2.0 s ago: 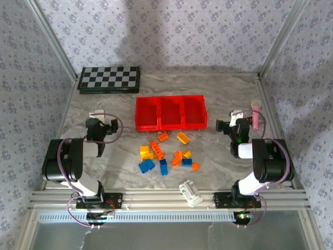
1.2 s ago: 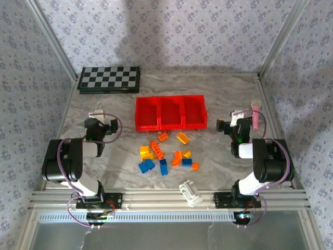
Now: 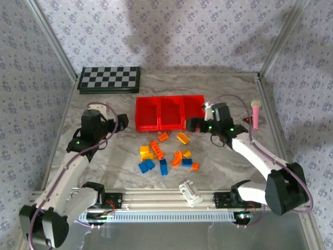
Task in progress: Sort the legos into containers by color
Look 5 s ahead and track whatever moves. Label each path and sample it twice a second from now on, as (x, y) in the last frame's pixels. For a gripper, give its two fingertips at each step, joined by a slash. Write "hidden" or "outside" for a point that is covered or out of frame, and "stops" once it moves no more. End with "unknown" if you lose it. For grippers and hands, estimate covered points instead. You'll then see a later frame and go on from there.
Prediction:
long yellow brick: (183, 138) hidden hidden hidden hidden (196, 107) (195, 110) (195, 113) hidden hidden (195, 114)
robot's left gripper: (106, 119)/(124, 116) (103, 136)/(120, 131) (101, 140)/(119, 134) (100, 140)/(118, 134) (100, 140)/(117, 134) (98, 141)/(115, 133) (98, 142)/(114, 135) (98, 142)/(114, 135) (99, 144)/(115, 136) stops
robot's right gripper: (188, 122)/(204, 122) (177, 144)/(192, 137) (179, 144)/(191, 136) (179, 143)/(184, 139) (181, 136)/(185, 133) (197, 101)/(201, 101) (192, 109)/(197, 109) (189, 109)/(199, 108) (189, 135)/(202, 133) (186, 156)/(199, 150) (185, 157)/(195, 151)

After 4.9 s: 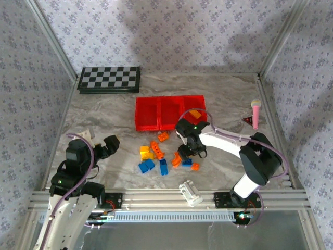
small yellow brick: hidden (187, 154) (187, 154) hidden hidden (190, 116) stops
robot's left gripper: (99, 145)/(115, 138) (99, 145)/(115, 138) (99, 145)/(115, 138) (99, 145)/(115, 137) (99, 145)/(115, 138) (100, 146)/(116, 138) (113, 151)/(130, 146) (117, 154)/(134, 150) (115, 151)/(133, 148) (111, 148)/(129, 144) (110, 148)/(128, 144)
robot's right gripper: (185, 157)/(196, 151) (184, 156)/(194, 151) (187, 154)/(192, 152) (187, 122)/(192, 121) (190, 107)/(194, 106) (187, 109)/(195, 107) (188, 115)/(200, 114) (191, 140)/(205, 139) (183, 161)/(195, 153) (189, 172)/(192, 154) (187, 171)/(187, 153)

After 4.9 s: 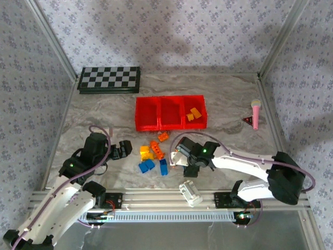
robot's right gripper: (187, 171)/(188, 154) (187, 168)/(187, 152) (186, 166)/(186, 153) (186, 166)/(185, 156) (186, 158)/(187, 151) (182, 132)/(184, 126) (161, 109)/(165, 103) (167, 105)/(173, 100) (167, 107)/(176, 102) (184, 100)/(202, 97) (211, 136)/(230, 142)

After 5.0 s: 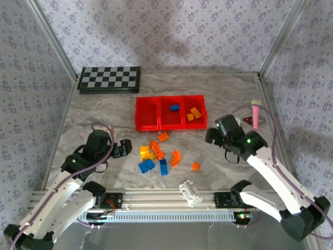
small orange brick: (195, 166) (195, 166) (195, 166) (195, 166) (195, 166) (195, 166) hidden hidden (149, 113) (146, 117) (144, 120)
robot's left gripper: (110, 147)/(128, 144) (113, 144)/(131, 141) (114, 143)/(132, 141) (114, 143)/(131, 141) (113, 143)/(131, 141) (113, 144)/(131, 141) (112, 144)/(129, 141) (107, 147)/(124, 142) (108, 154)/(124, 147) stops
robot's right gripper: (211, 135)/(230, 141) (197, 160)/(215, 167) (187, 159)/(202, 163) (189, 162)/(199, 165) (191, 163)/(199, 165) (192, 163)/(198, 165) (187, 153)/(192, 154) (157, 114)/(161, 114) (146, 111)/(151, 111) (140, 109)/(148, 110) (139, 111)/(149, 110)

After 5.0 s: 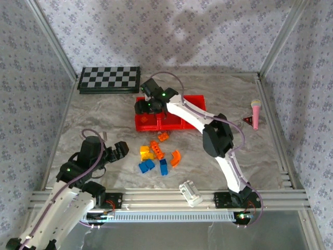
curved orange brick: (176, 158) (176, 158) (176, 158) (176, 158) (175, 157) (174, 157) (174, 157) (173, 156) (167, 142) (157, 120) (144, 109)
robot's right gripper: (139, 111)/(149, 110) (161, 124)/(170, 123) (179, 149)/(186, 148) (179, 154)/(184, 153) (180, 154)/(183, 153) (177, 154)/(181, 153) (176, 153)/(181, 153) (176, 152)/(179, 152) (176, 148)/(176, 148) (162, 111)/(162, 111) (149, 103)/(149, 103)

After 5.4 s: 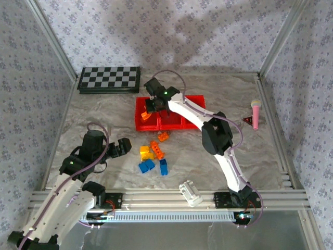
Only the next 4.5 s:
robot's left gripper: (111, 148)/(128, 143) (111, 148)/(128, 143) (114, 148)/(130, 143) (139, 141)/(156, 144) (151, 133)/(167, 140) (157, 134)/(170, 143) (155, 131)/(168, 139) (159, 133)/(170, 140) (160, 134)/(167, 138) (157, 134)/(161, 135)
robot's right gripper: (152, 108)/(152, 108) (149, 110)/(154, 108) (148, 116)/(160, 114) (175, 121)/(195, 121) (206, 125)/(224, 130) (208, 128)/(226, 134) (207, 130)/(224, 136) (207, 130)/(224, 136) (207, 130)/(224, 137) (210, 131)/(228, 137)

